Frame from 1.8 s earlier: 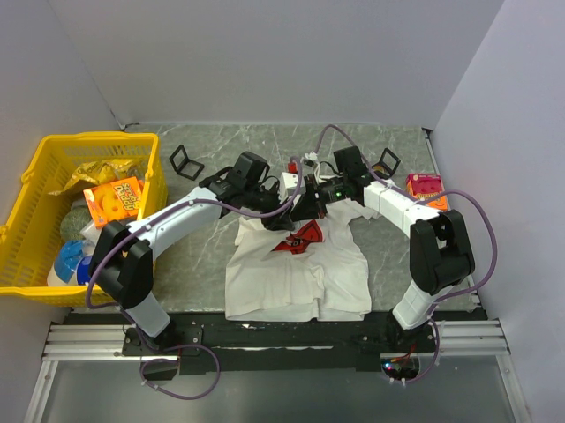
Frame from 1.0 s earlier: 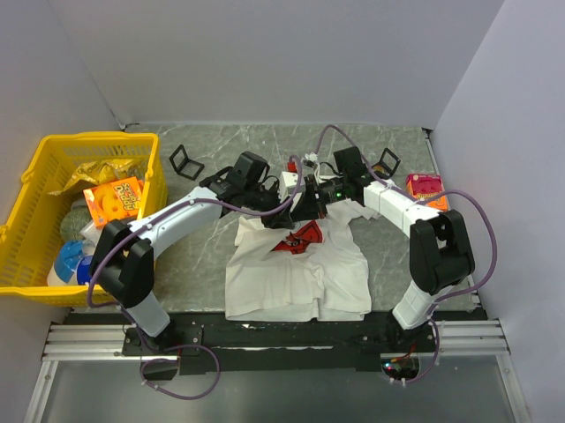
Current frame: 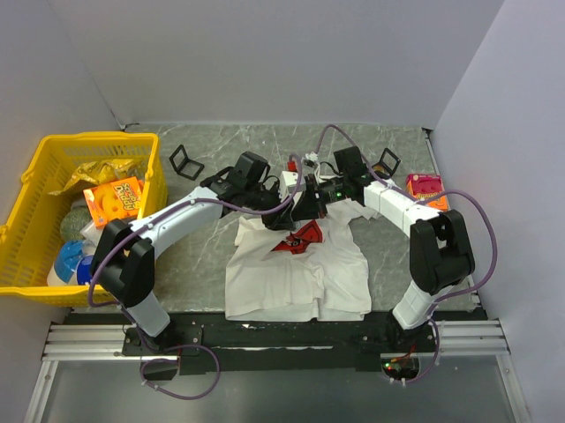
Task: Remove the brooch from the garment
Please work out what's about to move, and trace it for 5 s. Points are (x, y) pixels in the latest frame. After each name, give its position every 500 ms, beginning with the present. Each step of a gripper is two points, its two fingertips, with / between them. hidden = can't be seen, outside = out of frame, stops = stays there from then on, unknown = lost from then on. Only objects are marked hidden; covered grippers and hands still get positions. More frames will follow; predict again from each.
robot's left gripper: (293, 221)/(295, 228) (293, 222)/(294, 226) (293, 222)/(294, 226) (290, 218)/(292, 222) (287, 214)/(291, 222) (285, 210)/(289, 222) (287, 215)/(291, 226) (288, 219)/(291, 227) stops

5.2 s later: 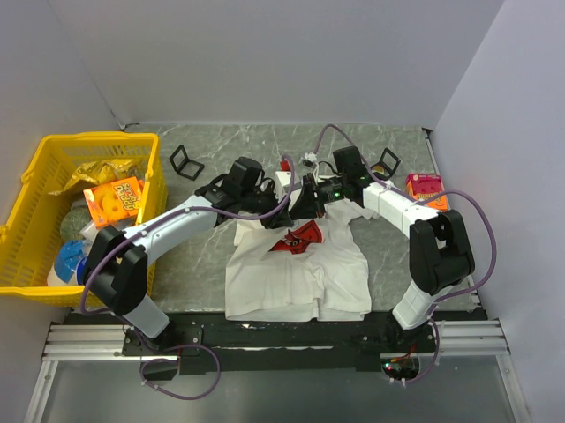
round silvery brooch: (293, 225) (293, 224) (293, 224) (294, 220) (295, 214) (296, 209) (295, 206) (296, 202) (305, 195) (310, 193) (308, 191)
robot's left gripper: (291, 219)/(293, 224) (288, 215)/(290, 221) (285, 211)/(289, 221) (285, 211)/(289, 221) (282, 211)/(287, 222) (282, 216)/(283, 218) (286, 220)/(286, 220) (288, 219)/(288, 219) (285, 216)/(285, 216) (283, 212)/(283, 213) (271, 177)/(283, 199)
robot's right gripper: (286, 217)/(286, 217) (286, 216)/(286, 216) (287, 217)/(287, 217) (290, 208)/(290, 208) (293, 200)/(293, 200) (292, 199)/(292, 199) (293, 197)/(293, 197) (289, 198)/(289, 198) (306, 186)/(306, 186) stops

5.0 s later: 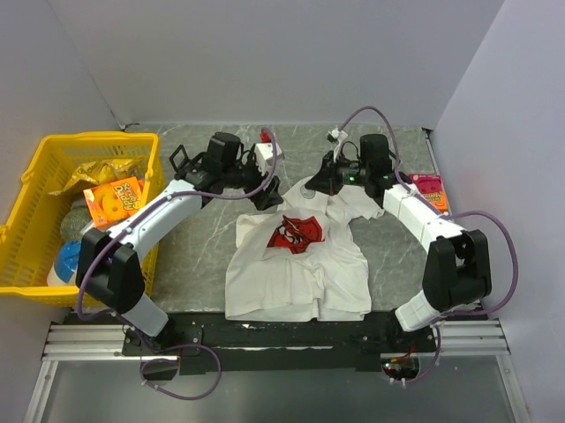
round silvery brooch: (308, 191) (308, 193) (307, 195) (307, 196) (306, 198) (305, 200) (305, 202) (304, 204) (304, 205) stops
robot's left gripper: (271, 179)/(283, 201) (253, 156)/(275, 175) (256, 154)/(277, 173) (278, 179)/(289, 201) (284, 188)/(293, 211) (291, 196)/(298, 220) (292, 200)/(299, 223) (294, 200)/(300, 221) (296, 205)/(300, 224) (299, 209)/(302, 226) (301, 213)/(303, 226)
robot's right gripper: (306, 184)/(306, 184) (308, 185)/(308, 185) (305, 189)/(305, 189) (302, 193)/(302, 193) (301, 197)/(301, 197) (301, 199)/(301, 199) (300, 202)/(300, 202) (297, 208)/(297, 208) stops

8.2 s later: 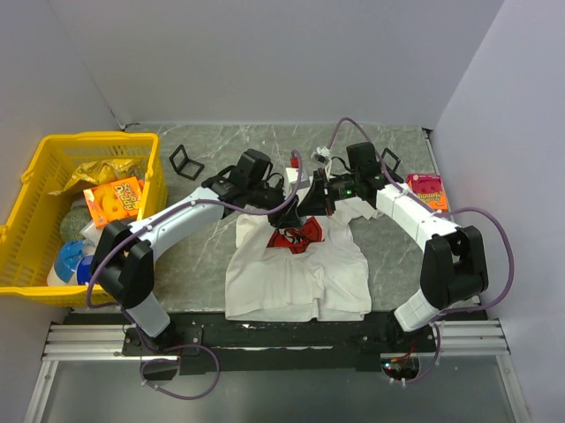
robot's left gripper: (300, 218)/(302, 226) (296, 214)/(297, 224) (297, 216)/(297, 226) (298, 217)/(299, 226) (298, 217)/(299, 222) (298, 217)/(298, 221) (298, 217)/(299, 221) (298, 217)/(299, 221) (298, 217)/(299, 220) (297, 214)/(298, 218) (295, 211)/(297, 214)

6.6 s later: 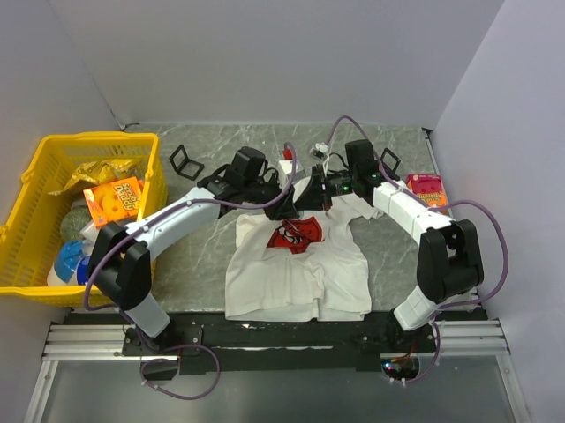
robot's left gripper: (296, 211)/(298, 215) (295, 210)/(296, 213) (289, 205)/(293, 213) (287, 203)/(290, 213) (290, 209)/(292, 220) (293, 207)/(295, 218) (294, 209)/(296, 217) (290, 204)/(292, 211) (292, 207)/(294, 217) stops

